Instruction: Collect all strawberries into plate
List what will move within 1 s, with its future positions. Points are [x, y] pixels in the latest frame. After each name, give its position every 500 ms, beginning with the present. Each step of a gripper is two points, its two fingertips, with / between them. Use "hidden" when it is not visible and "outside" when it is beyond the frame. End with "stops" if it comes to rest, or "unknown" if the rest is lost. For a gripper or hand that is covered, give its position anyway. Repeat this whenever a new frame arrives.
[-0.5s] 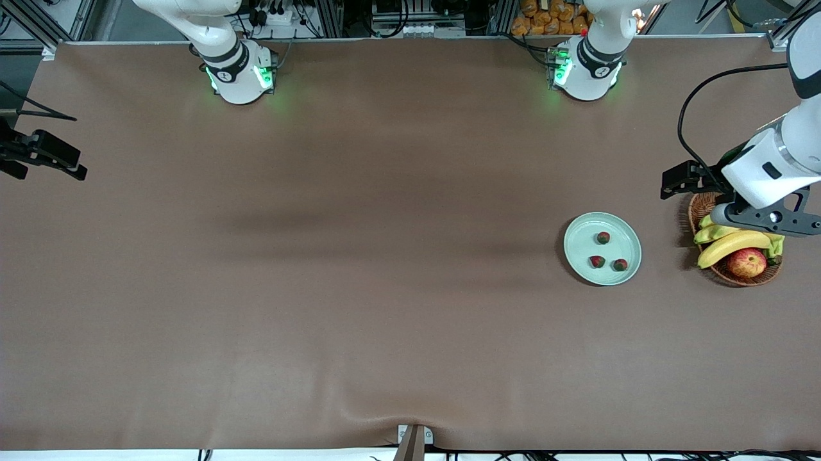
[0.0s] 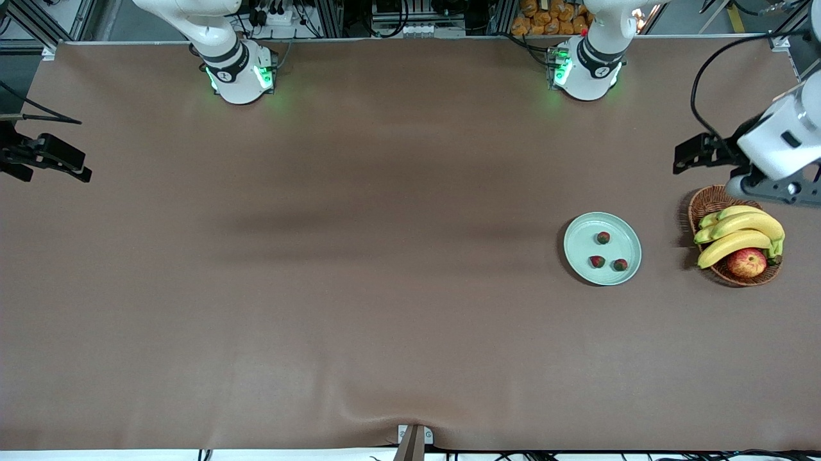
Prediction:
robot's left gripper: [676, 171]/[728, 178] [693, 168]/[745, 171] [690, 150]/[742, 146]

